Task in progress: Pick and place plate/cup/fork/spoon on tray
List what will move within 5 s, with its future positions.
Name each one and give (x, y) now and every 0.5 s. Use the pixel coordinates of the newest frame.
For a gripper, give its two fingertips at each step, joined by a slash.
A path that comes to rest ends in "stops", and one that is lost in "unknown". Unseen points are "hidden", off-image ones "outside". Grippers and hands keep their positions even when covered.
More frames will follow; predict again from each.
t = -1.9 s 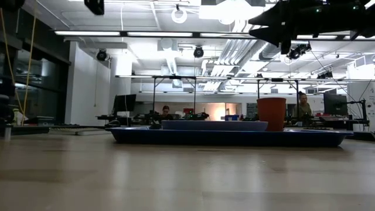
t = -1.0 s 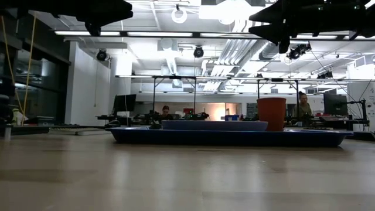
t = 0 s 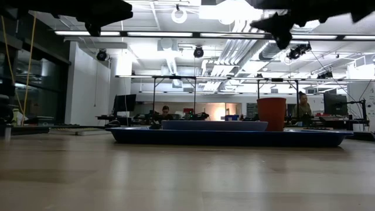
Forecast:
fork with red handle: hidden hidden hidden hidden (368, 144) (364, 142) (364, 142) (363, 141) (365, 133) (366, 125) (334, 88)
robot's right gripper: (253, 11)/(250, 26) (341, 83)/(348, 90) outside (368, 143)/outside (355, 140)/(368, 141) (354, 146)/(368, 146) (354, 147)/(368, 147) (357, 147)/(364, 146) (364, 139)/(365, 139) (366, 136)/(366, 136) (289, 70)/(289, 70)

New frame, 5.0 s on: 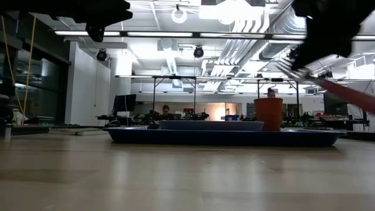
fork with red handle: (334, 88) (229, 53) (183, 34) (168, 35) (164, 28) (161, 44) (155, 67) (154, 93) (156, 96) (158, 91) (152, 88)
robot's left gripper: (132, 14)/(131, 8) (148, 19)/(147, 10) (169, 30)/(168, 10) (172, 24)/(169, 2) (171, 15)/(170, 9) (170, 22)/(170, 22) (157, 49)/(157, 49) (155, 74)/(155, 74) (159, 77)/(159, 77) (163, 72)/(163, 72) (156, 63)/(156, 63)
robot's right gripper: (289, 70)/(289, 70) (214, 29)/(214, 29) (181, 8)/(181, 8) (168, 5)/(168, 5) outside (171, 2)/(172, 4) (192, 6)/(199, 16) outside/(200, 11) stops

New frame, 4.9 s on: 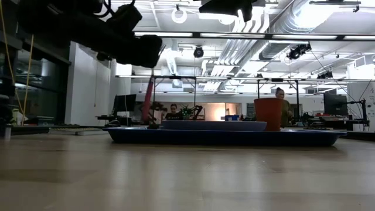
fork with red handle: (151, 86) (158, 98) (166, 92) (169, 80) (164, 38) (171, 23) (174, 21) (163, 30) (163, 92) (163, 118) (161, 124)
light blue plate: (214, 127) (214, 127) (223, 127) (228, 127) (229, 127) stops
robot's left gripper: (155, 62)/(155, 62) (160, 80)/(160, 80) (163, 78)/(163, 78) (167, 66)/(167, 66) (168, 14)/(168, 14) (174, 13)/(174, 13) (176, 4)/(176, 4) (167, 11)/(167, 11) (162, 89)/(162, 89) (166, 112)/(166, 112) (168, 122)/(168, 122)
robot's right gripper: outside/(200, 11) outside/(200, 11) outside/(200, 11) outside/(199, 10) (199, 21)/(203, 30) (173, 24)/(179, 35) (166, 24)/(172, 38) (185, 30)/(190, 41) (202, 25)/(207, 33) stops

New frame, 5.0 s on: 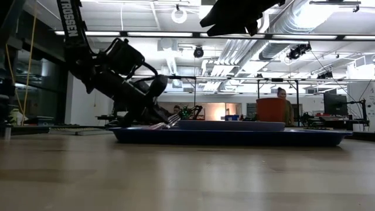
fork with red handle: (161, 124) (167, 114) (168, 118) (169, 122) (169, 124) (170, 125) (171, 128) stops
dark blue tray: (230, 137) (240, 137) (242, 137) stops
light blue plate: (231, 127) (240, 127) (241, 127) stops
orange cup: (271, 116) (277, 116) stops
robot's left gripper: (168, 122)/(168, 122) (174, 112)/(174, 112) (165, 118)/(165, 118) (171, 121)/(171, 121) (170, 122)/(171, 121) (169, 122)/(171, 121) (180, 124)/(180, 124) (179, 122)/(179, 122) (178, 121)/(178, 121) (178, 123)/(178, 123) (170, 126)/(170, 126)

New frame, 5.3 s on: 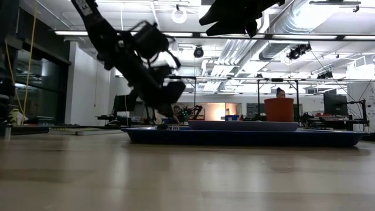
robot's left gripper: (171, 114)/(171, 114) (158, 60)/(158, 60) outside (115, 5)/(115, 5) (91, 12)/(91, 12) (83, 3)/(83, 3) outside (84, 5)/(84, 5) (85, 13)/(85, 13) (91, 31)/(91, 31) (94, 25)/(94, 25)
robot's right gripper: (201, 24)/(207, 34) (222, 50)/(226, 54) (265, 17)/(268, 25) (282, 18)/(282, 29) (283, 17)/(282, 29) (283, 18)/(283, 30) (282, 18)/(283, 30) (276, 29)/(280, 38) (276, 58)/(281, 66) (275, 56)/(279, 64) (275, 56)/(279, 64)

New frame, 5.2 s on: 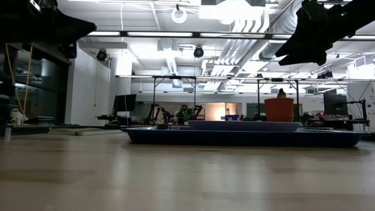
robot's left gripper: (95, 27)/(95, 27) (97, 38)/(97, 38) (95, 45)/(95, 45) stops
robot's right gripper: (275, 56)/(279, 64) (276, 56)/(279, 64) (278, 57)/(281, 65) (286, 53)/(287, 61) (293, 56)/(292, 58) (299, 27)/(299, 27) (302, 38)/(302, 38) (298, 53)/(298, 53) (298, 58)/(298, 58) stops

